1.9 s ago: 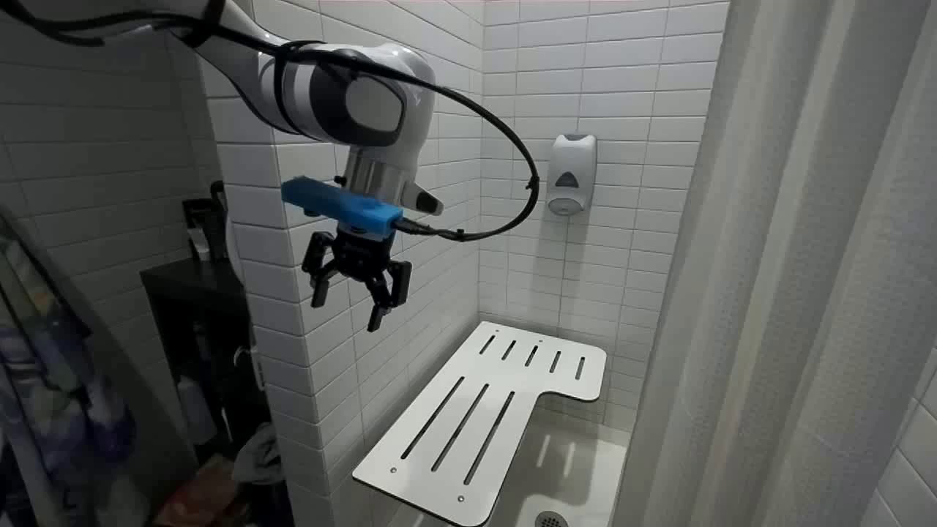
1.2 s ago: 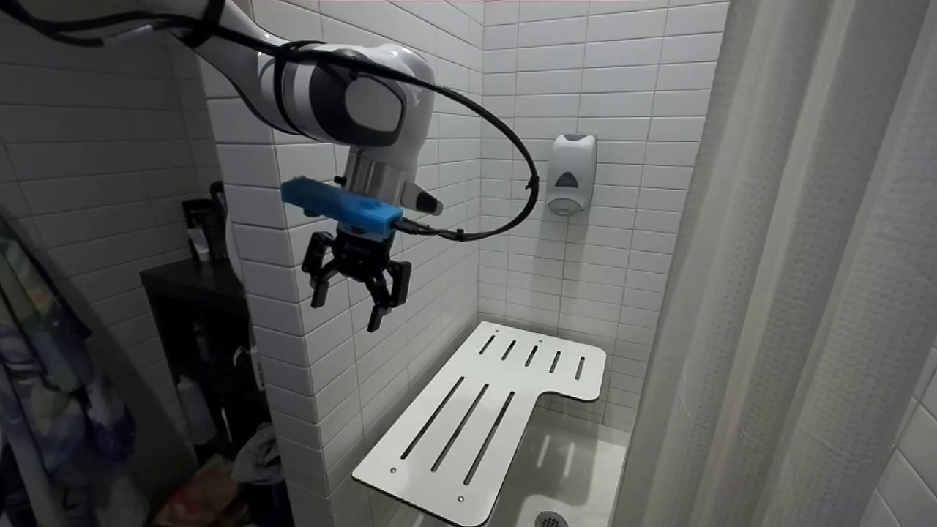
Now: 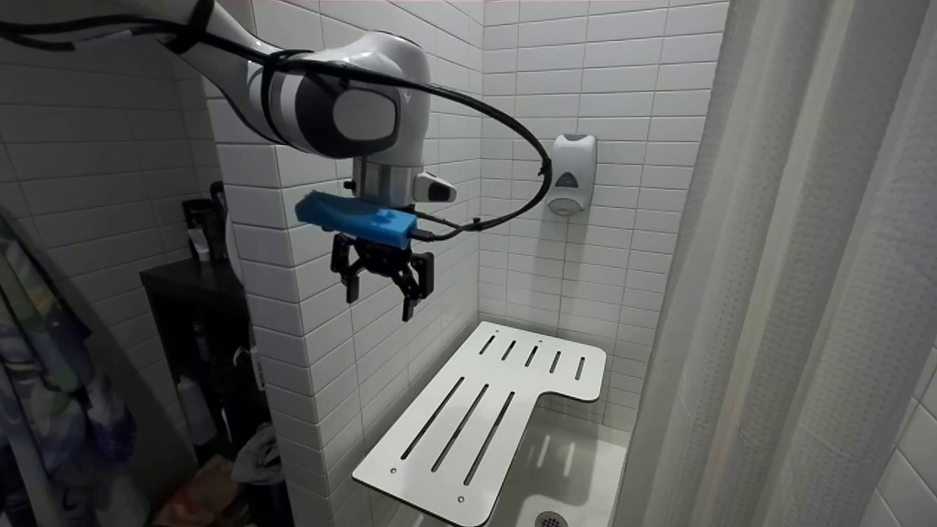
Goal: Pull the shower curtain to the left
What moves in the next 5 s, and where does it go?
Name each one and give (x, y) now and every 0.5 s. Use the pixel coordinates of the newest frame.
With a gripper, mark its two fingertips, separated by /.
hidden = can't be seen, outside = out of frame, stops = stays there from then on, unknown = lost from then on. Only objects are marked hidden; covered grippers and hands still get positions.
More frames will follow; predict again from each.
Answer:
gripper: (409, 317)/(359, 301) (459, 290)/(408, 281) (490, 268)/(439, 265) (492, 273)/(440, 270) (497, 267)/(446, 263) (559, 241)/(505, 236) (608, 236)/(549, 234) (636, 215)/(574, 219) (690, 190)/(621, 198) (741, 192)/(662, 195) (738, 211)/(690, 208)

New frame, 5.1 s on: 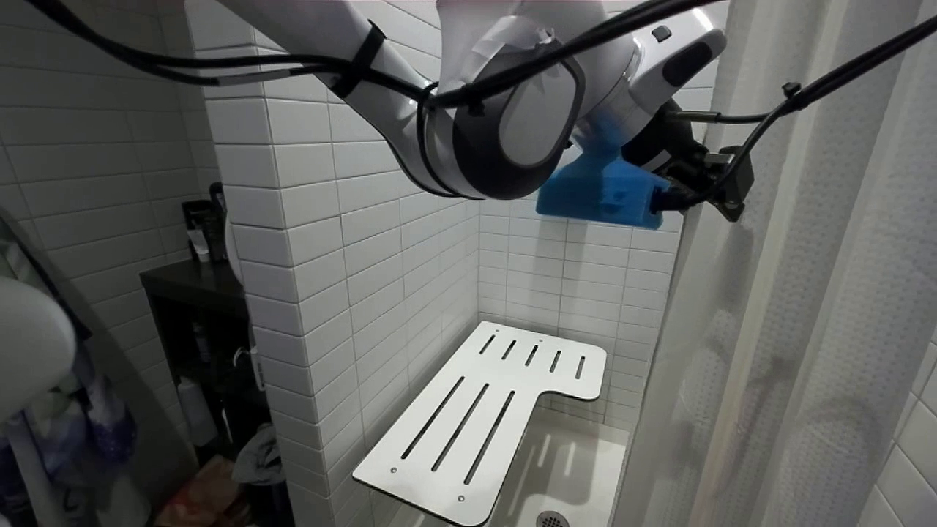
white shower curtain: (796, 261) (777, 259) (747, 255) (717, 251) (688, 250) (669, 250) (650, 247) (629, 245) (609, 243) (581, 240) (554, 237)
gripper: (733, 213)/(693, 210) (661, 211)/(660, 211) (605, 198)/(604, 198) (541, 196)/(540, 197) (481, 196)/(481, 196) (448, 197)/(447, 197) (405, 196)/(404, 196) (368, 194)/(368, 194) (341, 194)/(341, 195) (307, 195)/(307, 195) (285, 196)/(285, 197)

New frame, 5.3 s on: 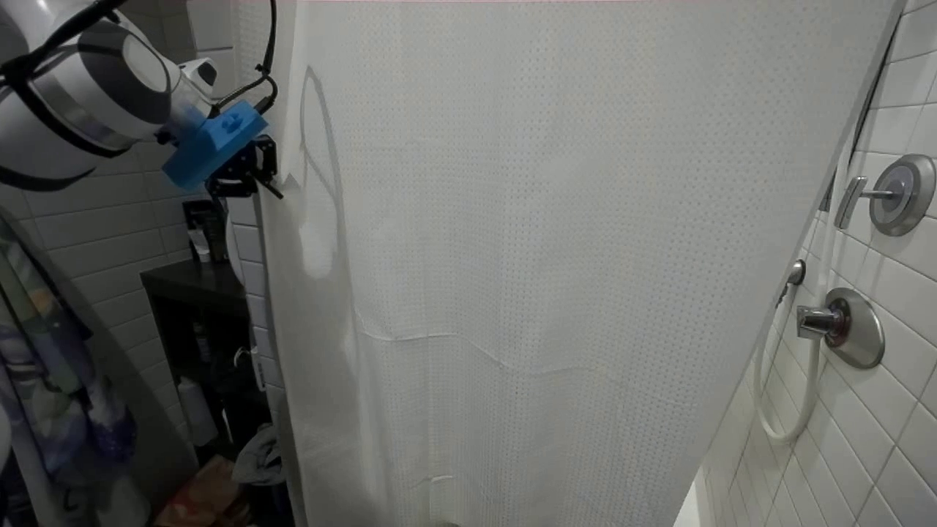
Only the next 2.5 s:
white shower curtain: (540, 236) (534, 236) (546, 238) (559, 237) stops
gripper: (276, 197)/(276, 197) (281, 204)/(279, 207) (310, 245)/(284, 263) (338, 239)/(290, 264) (367, 259)/(303, 280) (426, 288)/(360, 289)

